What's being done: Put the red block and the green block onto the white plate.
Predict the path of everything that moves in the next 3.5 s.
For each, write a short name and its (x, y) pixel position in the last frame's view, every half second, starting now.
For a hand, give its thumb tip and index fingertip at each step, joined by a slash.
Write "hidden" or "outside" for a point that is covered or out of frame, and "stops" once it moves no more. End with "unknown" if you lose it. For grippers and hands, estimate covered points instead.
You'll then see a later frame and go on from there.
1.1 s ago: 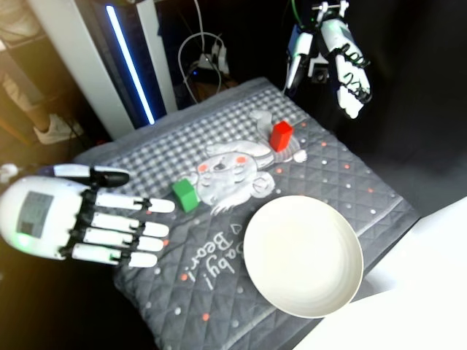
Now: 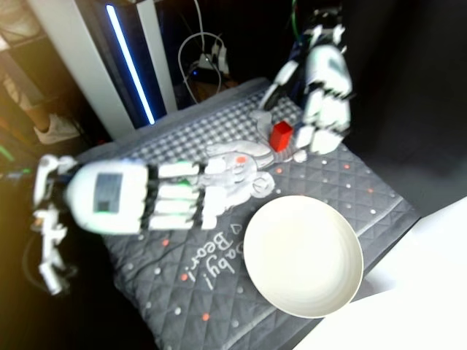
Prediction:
red block: (281, 136) (280, 135) (279, 135) (282, 138) (291, 144) (321, 195) (324, 239) (326, 238)
green block: (185, 195) (185, 194) (184, 192) (183, 192) hidden (274, 215) (284, 230) (285, 229)
left robot hand: (174, 177)/(225, 166) (173, 182)/(217, 176) (172, 187)/(208, 187) (182, 191)/(215, 195) (209, 195)/(245, 197) (264, 196)/(312, 197) (267, 172)/(331, 170) (146, 136)/(185, 142)
right robot hand: (263, 109)/(299, 147) (265, 116)/(292, 148) (267, 124)/(285, 149) (271, 131)/(284, 153) (279, 137)/(293, 160) (299, 166)/(333, 198) (285, 152)/(344, 202) (266, 74)/(339, 100)

